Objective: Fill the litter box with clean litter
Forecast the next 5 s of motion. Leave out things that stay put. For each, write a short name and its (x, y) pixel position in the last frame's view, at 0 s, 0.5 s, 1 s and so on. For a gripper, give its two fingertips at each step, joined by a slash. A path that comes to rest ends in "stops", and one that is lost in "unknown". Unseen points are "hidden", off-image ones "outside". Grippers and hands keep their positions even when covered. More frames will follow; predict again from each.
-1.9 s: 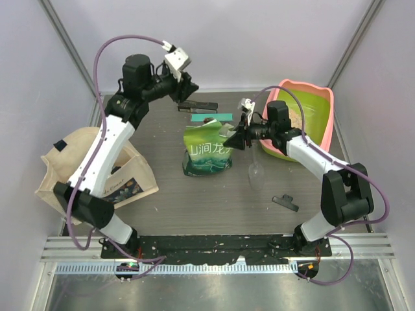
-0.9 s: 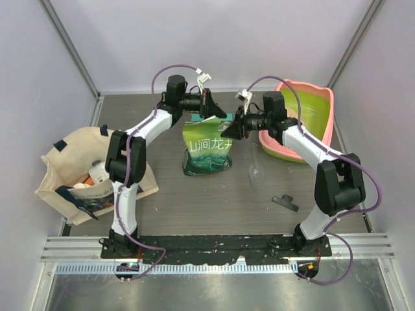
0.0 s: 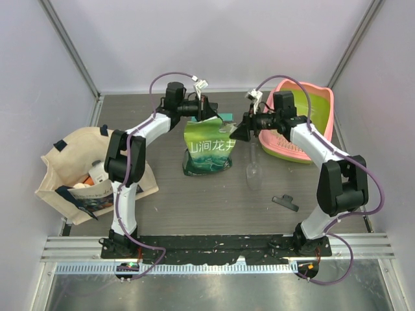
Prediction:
robot's left gripper: (222, 120)/(222, 120) (217, 117)/(218, 117) (214, 117)/(214, 118) (212, 121)/(212, 121) (211, 121)/(211, 121) (211, 122)/(211, 122) (209, 121)/(210, 121) (208, 121)/(209, 121) (195, 116)/(199, 119) (183, 133)/(187, 140) (197, 133)/(201, 136)
robot's right gripper: (231, 136)/(236, 129) (237, 137)/(240, 125) (234, 137)/(234, 123) (229, 135)/(229, 121) (226, 138)/(225, 128) (223, 134)/(222, 131) (222, 137)/(222, 134) (221, 136)/(222, 131) (220, 137)/(220, 137) (220, 136)/(220, 136) (222, 140)/(222, 140)

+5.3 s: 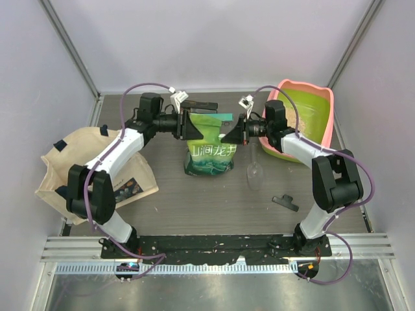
green litter bag: (209, 146) (211, 145) (211, 144) (211, 143) (212, 142) (212, 143) (214, 147) (215, 151) (216, 153) stops
robot's left gripper: (201, 135)/(204, 137) (204, 138)/(205, 138) (202, 137)/(202, 137) (198, 140)/(200, 136) (180, 111)/(189, 121) (210, 123)/(209, 144) (210, 127)/(209, 146) (209, 138)/(208, 149) (209, 144)/(209, 146) stops
robot's right gripper: (222, 140)/(222, 140) (223, 136)/(223, 136) (223, 135)/(223, 135) (222, 132)/(222, 132) (223, 130)/(223, 130) (223, 129)/(223, 129) (224, 130)/(224, 130) (225, 134)/(225, 134) (228, 130)/(229, 133) (234, 123)/(237, 113) (230, 145)/(229, 131)

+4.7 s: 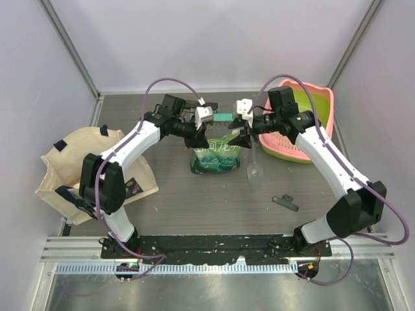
robot's left gripper: (209, 145)/(209, 146) (208, 145)/(208, 146) (206, 143)/(207, 144) (201, 145)/(202, 148) (196, 141)/(197, 146) (220, 136)/(222, 143) (221, 141)/(222, 141) stops
robot's right gripper: (228, 143)/(228, 128) (229, 147)/(228, 133) (227, 147)/(226, 137) (226, 143)/(226, 142) (225, 142)/(225, 141) (225, 142)/(225, 141) (228, 138)/(230, 134) (255, 139)/(259, 131) (291, 202)/(295, 193) (292, 200)/(296, 194) (289, 199)/(291, 196)

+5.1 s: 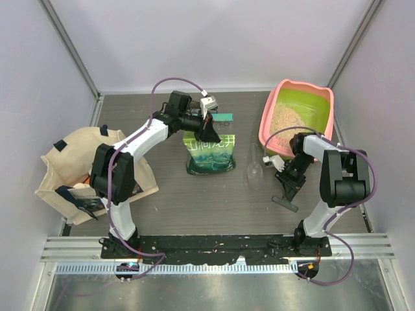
black bag clip: (285, 203) (272, 169) (255, 151) (247, 144) (240, 135) (237, 133) (236, 128) (236, 124) (237, 124) (240, 122) (243, 123)
robot's left gripper: (220, 140)/(220, 140) (220, 140)/(220, 140) (220, 130)/(223, 136) (226, 116)/(228, 130) (229, 123)/(230, 135) (230, 128)/(230, 133) (226, 125)/(226, 126) (229, 122)/(229, 122) (230, 120)/(230, 121) (229, 116)/(230, 123) (215, 123)/(217, 133)
robot's right gripper: (289, 199)/(290, 199) (282, 175)/(282, 175) (262, 148)/(262, 148) (253, 146)/(253, 146) (246, 135)/(246, 135) (242, 135)/(242, 135) (245, 121)/(253, 109) (237, 125)/(241, 116) (236, 123)/(238, 120) (236, 123)/(237, 120) (246, 124)/(248, 119)

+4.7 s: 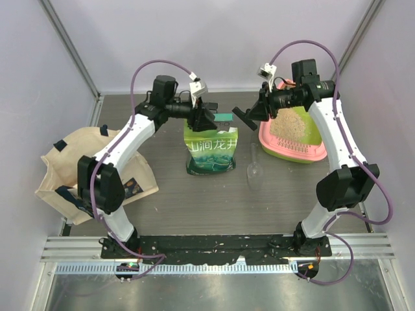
black bag clip: (245, 118) (242, 128) (241, 133) (242, 136) (243, 130) (244, 124) (244, 124) (241, 127) (240, 125) (240, 124) (241, 127)
robot's left gripper: (216, 119)/(218, 127) (216, 127)/(217, 137) (216, 133)/(217, 142) (225, 137)/(225, 146) (227, 122)/(230, 134) (228, 109)/(231, 123) (230, 122)/(230, 123) (227, 124)/(227, 125) (227, 125)/(227, 126) (225, 119)/(226, 131) (215, 126)/(216, 133)
robot's right gripper: (245, 118)/(247, 115) (242, 129)/(243, 124) (241, 135)/(242, 130) (241, 138)/(241, 134) (246, 122)/(247, 118) (241, 123)/(241, 117) (237, 123)/(237, 116) (233, 133)/(234, 121) (234, 129)/(234, 122) (234, 127)/(234, 124) (241, 127)/(241, 124)

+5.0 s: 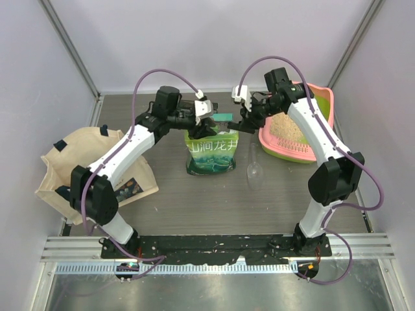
black bag clip: (241, 128) (242, 133) (241, 137) (249, 130) (250, 137) (244, 140) (234, 142) (227, 143) stops
robot's left gripper: (216, 126)/(217, 134) (219, 132)/(219, 140) (223, 140)/(222, 148) (223, 145)/(223, 146) (224, 144)/(224, 145) (224, 141)/(224, 146) (207, 134)/(209, 144) (203, 135)/(205, 144) (200, 135)/(203, 145) (194, 129)/(201, 145) (181, 120)/(194, 136)
robot's right gripper: (240, 128)/(241, 125) (241, 134)/(241, 131) (240, 139)/(240, 136) (246, 131)/(247, 129) (248, 140)/(248, 138) (242, 142)/(242, 139) (232, 143)/(232, 140) (226, 144)/(225, 141) (223, 144)/(223, 141) (222, 147)/(223, 135) (229, 128)/(239, 117)

